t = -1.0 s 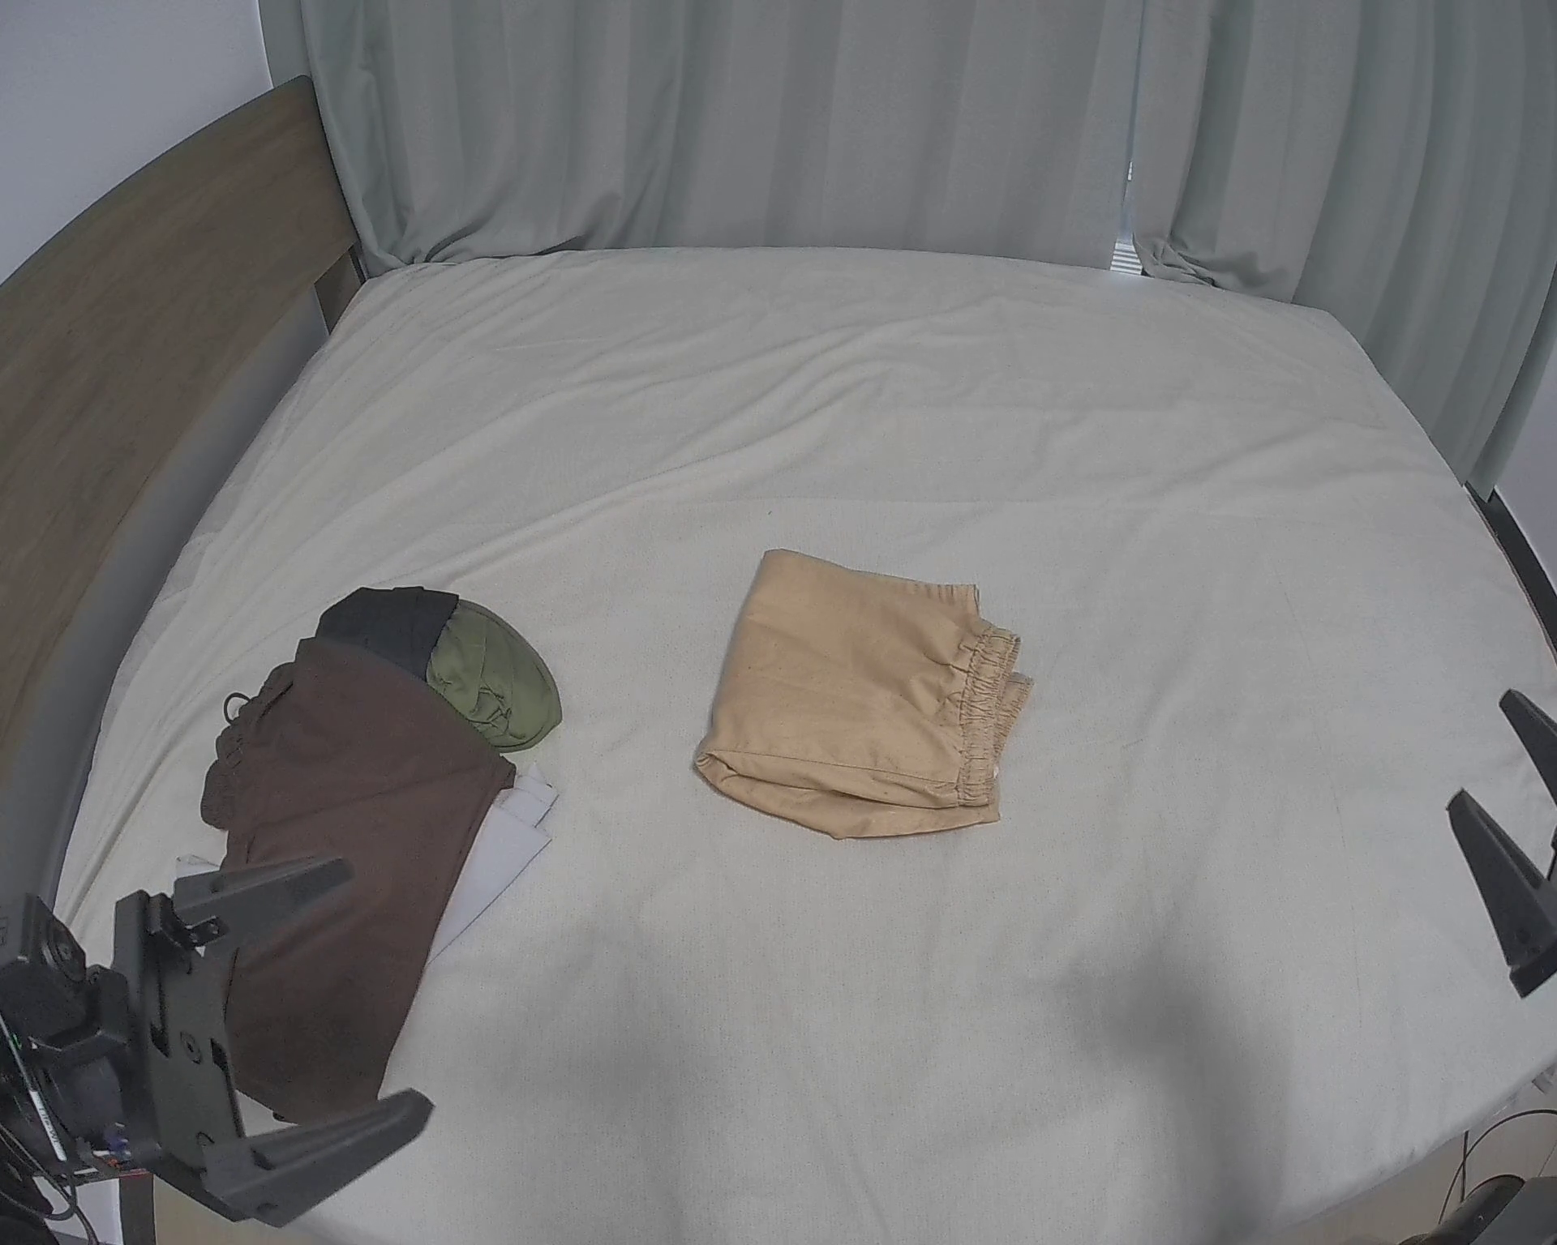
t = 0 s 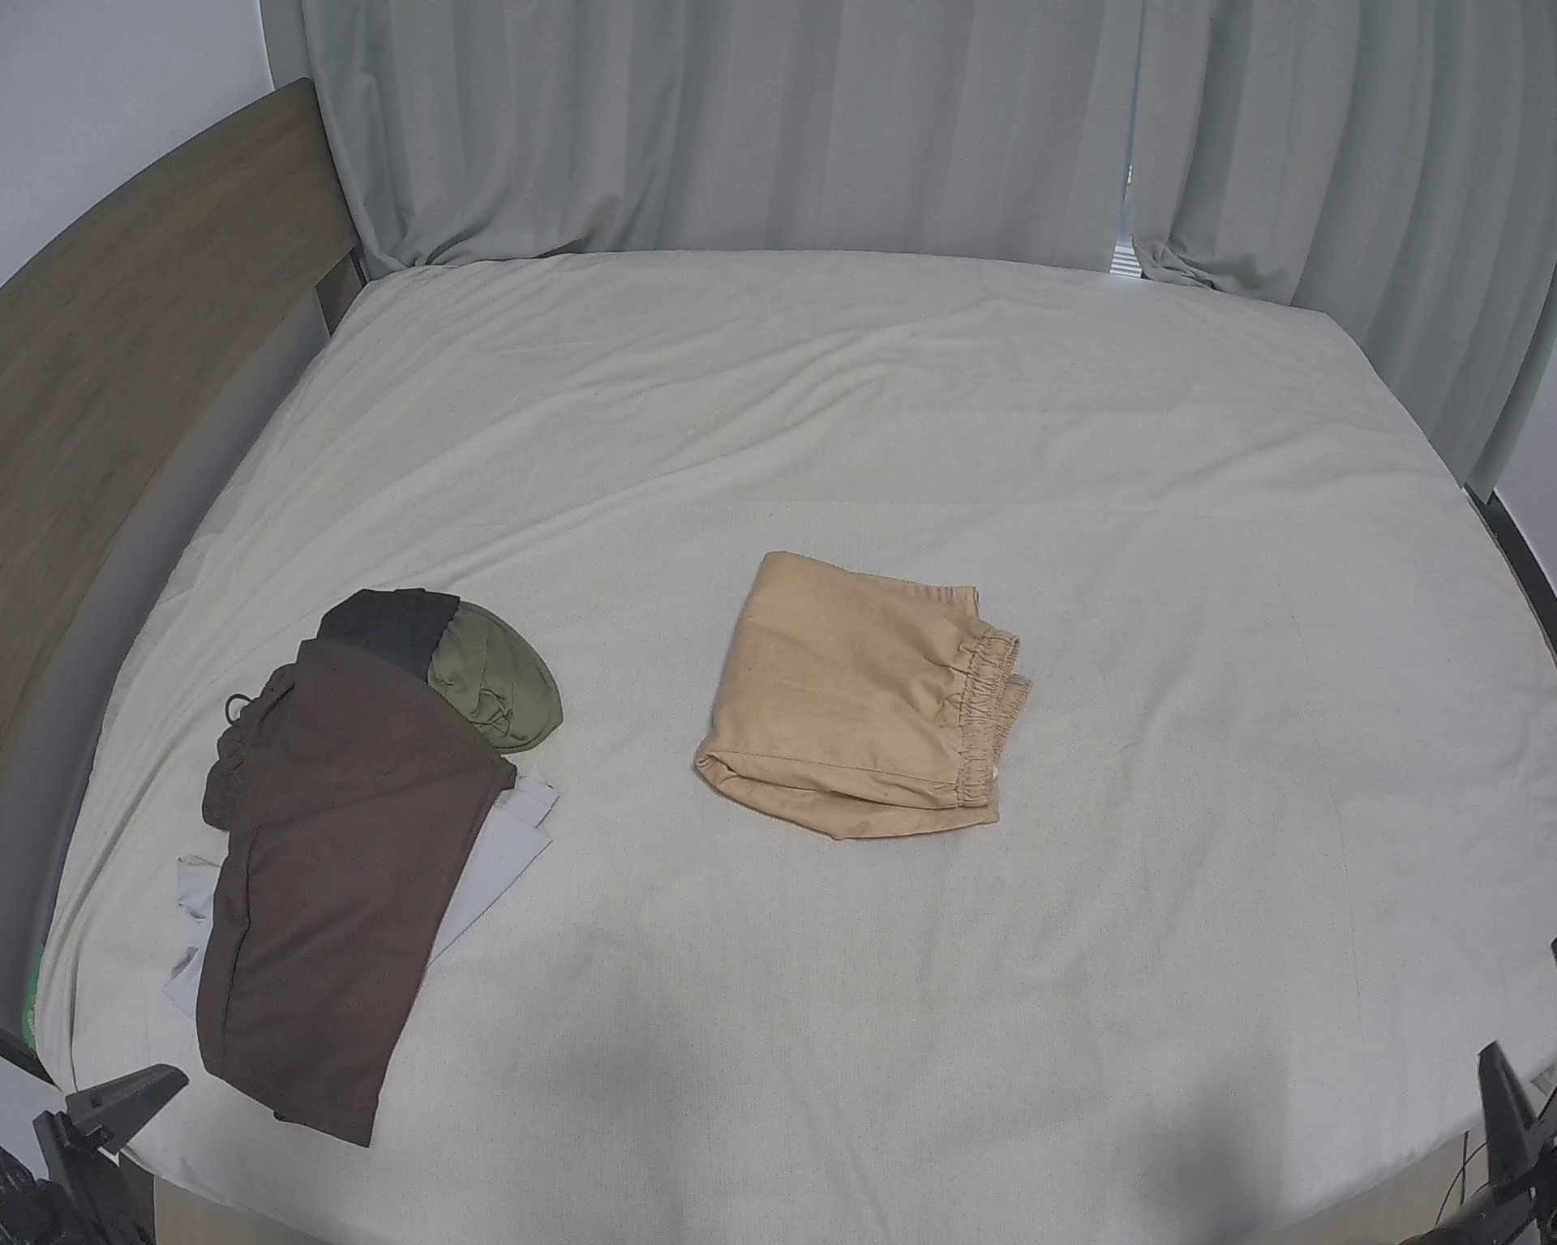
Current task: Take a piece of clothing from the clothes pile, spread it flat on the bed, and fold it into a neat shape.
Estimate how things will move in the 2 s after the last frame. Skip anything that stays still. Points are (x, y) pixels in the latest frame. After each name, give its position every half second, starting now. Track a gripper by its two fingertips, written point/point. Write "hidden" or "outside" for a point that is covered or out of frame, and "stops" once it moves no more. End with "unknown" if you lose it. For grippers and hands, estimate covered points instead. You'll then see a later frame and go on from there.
robot's left gripper: (178, 1071)/outside (145, 1062)/(254, 1190) (65, 1038)/(173, 1099) (66, 1040)/(174, 1100) unknown
robot's right gripper: (1502, 1032)/outside (1481, 1026)/outside (1479, 1028)/(1555, 980) (1470, 1037)/(1550, 981) unknown

